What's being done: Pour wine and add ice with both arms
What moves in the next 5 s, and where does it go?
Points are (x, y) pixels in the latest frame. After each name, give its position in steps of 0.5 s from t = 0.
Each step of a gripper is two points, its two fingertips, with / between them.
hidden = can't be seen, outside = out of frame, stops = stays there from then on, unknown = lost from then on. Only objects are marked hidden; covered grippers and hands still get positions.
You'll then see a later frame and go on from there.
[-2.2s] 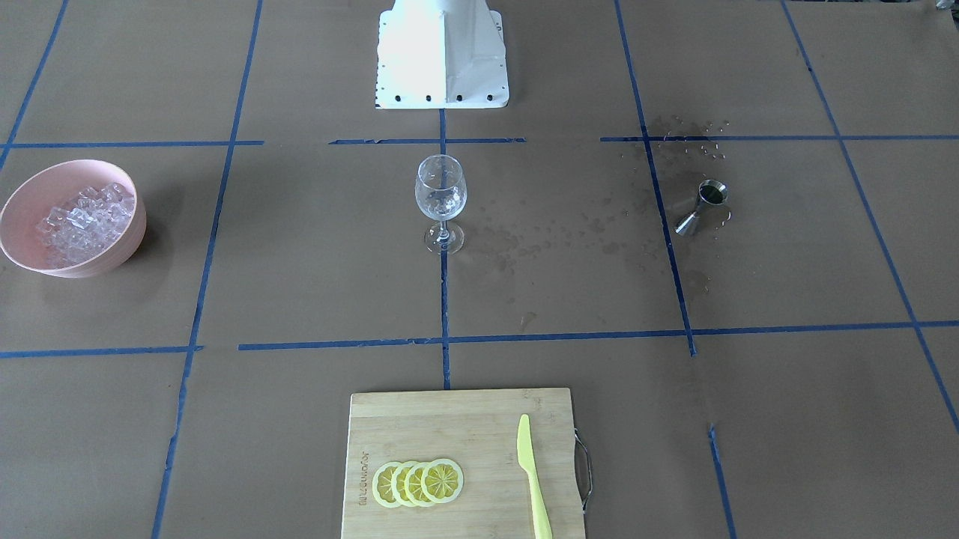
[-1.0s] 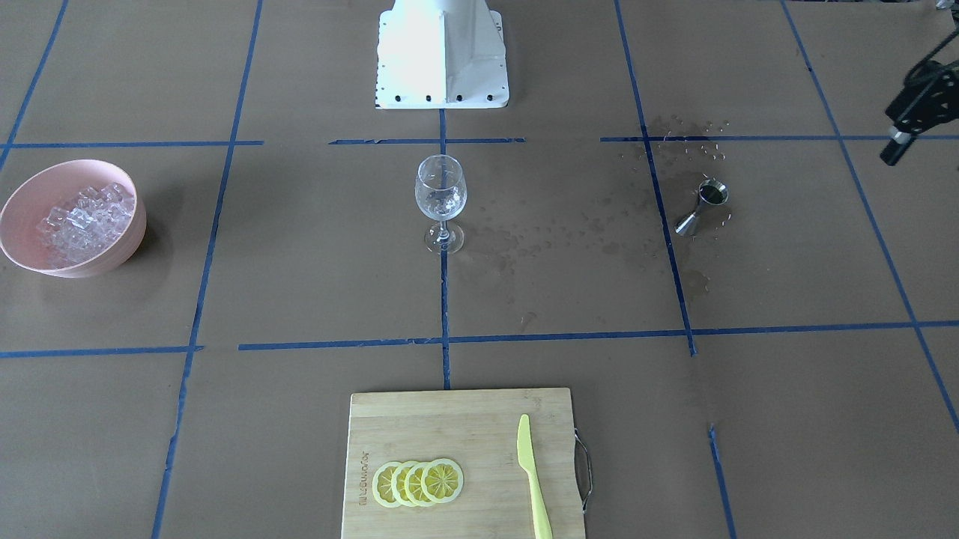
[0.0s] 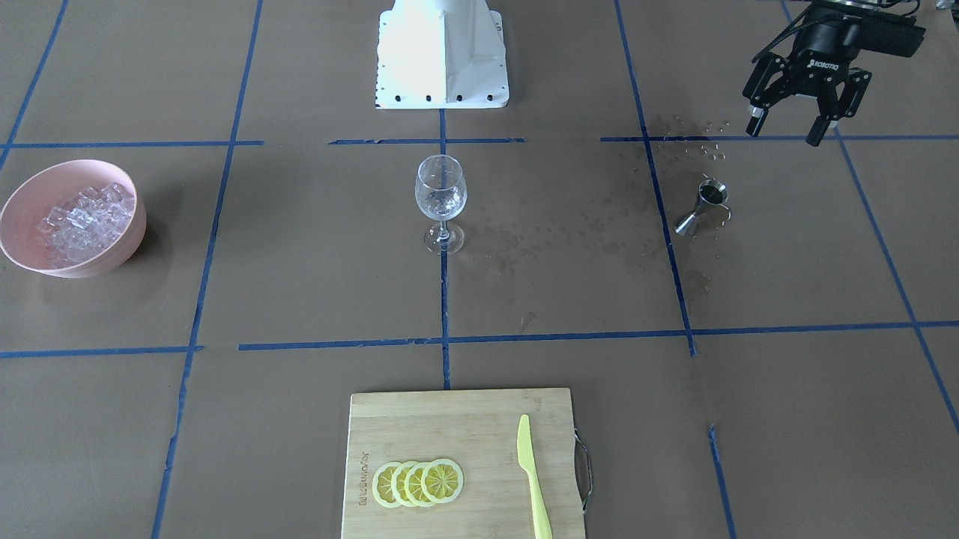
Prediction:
robot's left gripper: (809, 145)/(753, 136) (754, 147)/(704, 144) (724, 170)/(679, 172) (729, 190)/(684, 193) (726, 206)/(683, 210) (727, 212)/(686, 216) (726, 211)/(685, 215) (720, 210)/(683, 213) (715, 212)/(683, 215) stops

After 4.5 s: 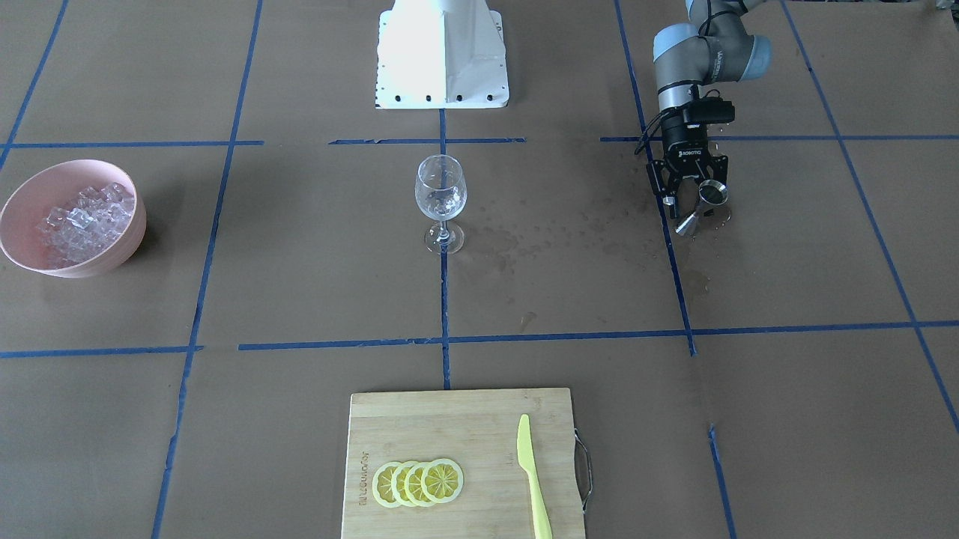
steel jigger: (701, 207) (701, 207) (701, 207) (700, 203) (699, 198) (698, 192) (691, 192) (678, 199) (645, 198) (596, 190) (559, 179)
robot's left gripper: (709, 215)/(677, 218) (709, 216)/(679, 218) (714, 216)/(684, 218) (713, 216)/(687, 218) (707, 217)/(695, 218) (702, 210)/(691, 210) (699, 199)/(687, 199) (692, 212)/(678, 213) (654, 219)/(639, 219) (601, 211)/(585, 210) (562, 199)/(546, 196)
robot's right gripper: outside outside outside outside outside outside outside outside outside outside (14, 213)/outside

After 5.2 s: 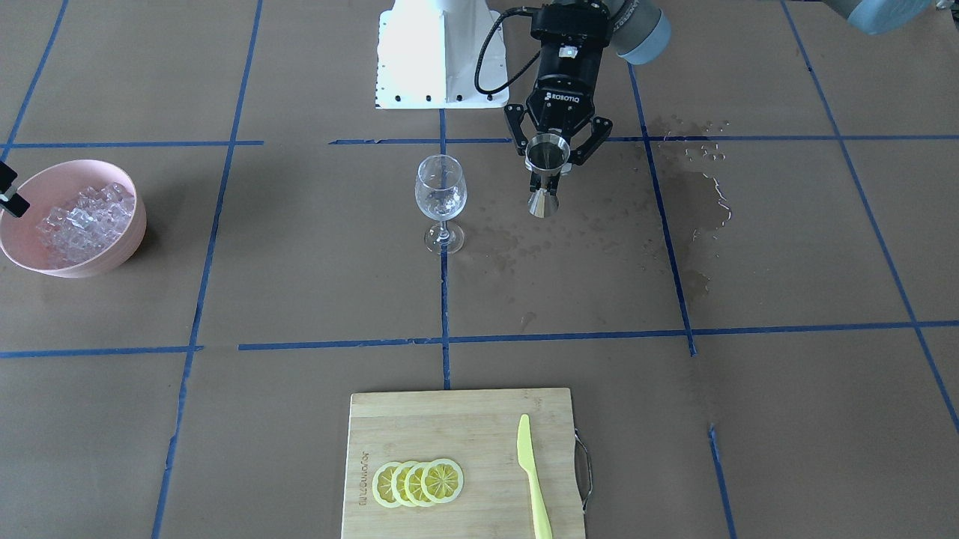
steel jigger: (545, 174) (522, 164) (500, 155) (497, 152) stops
robot's left gripper: (552, 195)/(537, 192) (528, 183)/(513, 181) (511, 175)/(497, 173) (512, 170)/(500, 170) (502, 160)/(492, 162) (498, 158)/(490, 161) (496, 155)/(490, 159) stops
robot's right gripper: (29, 211)/outside (51, 199)/outside (58, 189)/(2, 186) stops

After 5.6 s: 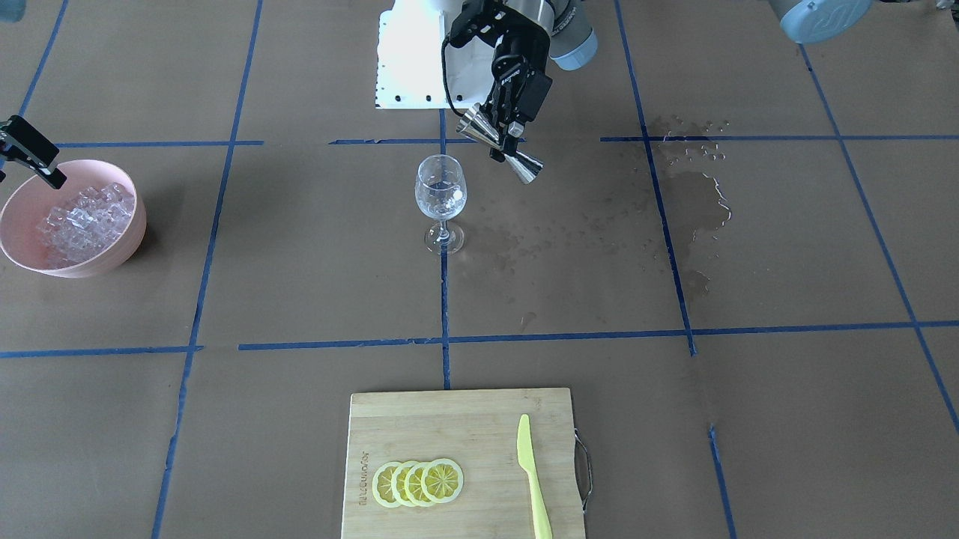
steel jigger: (499, 145) (509, 146) (520, 146) (530, 147) (617, 149) (690, 154) (734, 165) (753, 169) (760, 169) (768, 169) (771, 170)
robot's left gripper: (507, 156)/(499, 160) (519, 150)/(507, 153) (526, 149)/(513, 151) (539, 160)/(525, 162) (615, 167)/(600, 170) (713, 167)/(697, 168) (742, 180)/(727, 179) (758, 185)/(743, 184) (769, 185)/(754, 184) stops
robot's right gripper: (66, 184)/(10, 182) (66, 183)/(10, 181) (67, 183)/(10, 181) (66, 183)/(10, 182) (67, 183)/(10, 181) (67, 184)/(11, 182) (67, 184)/(10, 182) (65, 187)/(6, 184) (81, 194)/(24, 190) (90, 205)/(36, 199) (100, 208)/(48, 201)

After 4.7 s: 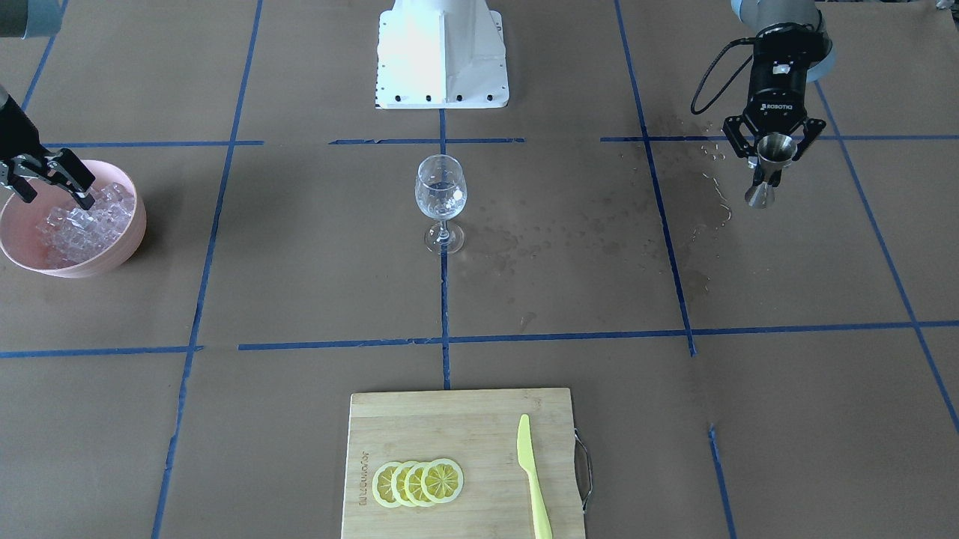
steel jigger: (770, 169) (772, 170) (773, 171) (775, 172) (771, 175) (766, 177) (754, 179) (734, 179) (718, 186) (710, 193) (704, 200)
clear ice cube: (78, 217) (78, 217) (78, 217) (78, 217) (78, 217) (78, 217) (74, 214) (65, 209) (67, 201) (70, 195) (72, 190)
robot's left gripper: (773, 185)/(758, 184) (776, 185)/(761, 184) (778, 186)/(764, 185) (779, 188)/(764, 187) (779, 192)/(764, 191) (771, 194)/(757, 193) (760, 194)/(747, 193) (739, 195)/(726, 193) (717, 199)/(705, 197) (710, 212)/(698, 211) (706, 213)/(694, 212)
robot's right gripper: (93, 206)/(40, 199) (104, 211)/(52, 204) (107, 218)/(62, 211) (102, 220)/(72, 216) (98, 220)/(75, 216) (93, 218)/(77, 216) (89, 213)/(76, 212) (76, 207)/(64, 205) (76, 199)/(64, 198) (82, 191)/(69, 191) (82, 189)/(69, 189)

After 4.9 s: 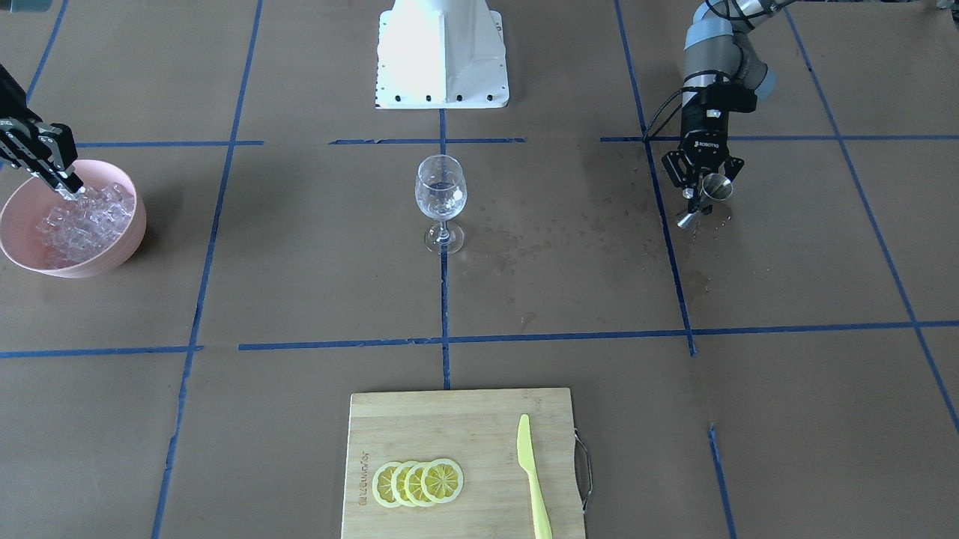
clear ice cube: (72, 190) (70, 190) (69, 190) (67, 187) (65, 184) (111, 178) (189, 171) (265, 170) (340, 172) (381, 167) (412, 160)
robot's left gripper: (706, 213)/(694, 212) (710, 213)/(688, 211) (717, 211)/(681, 208) (708, 209)/(659, 201) (714, 196)/(666, 184) (714, 179)/(668, 164) (713, 165)/(669, 148) (736, 167)/(690, 153) (736, 144)/(690, 131) (730, 107)/(683, 90) (729, 94)/(680, 75)
robot's right gripper: (82, 189)/(69, 189) (81, 189)/(68, 189) (80, 189)/(67, 189) (78, 189)/(66, 189) (71, 181)/(59, 181) (96, 178)/(84, 179) (185, 174)/(172, 175) (298, 161)/(284, 161) (362, 167)/(347, 168) (395, 171)/(380, 172) (426, 161)/(412, 162)

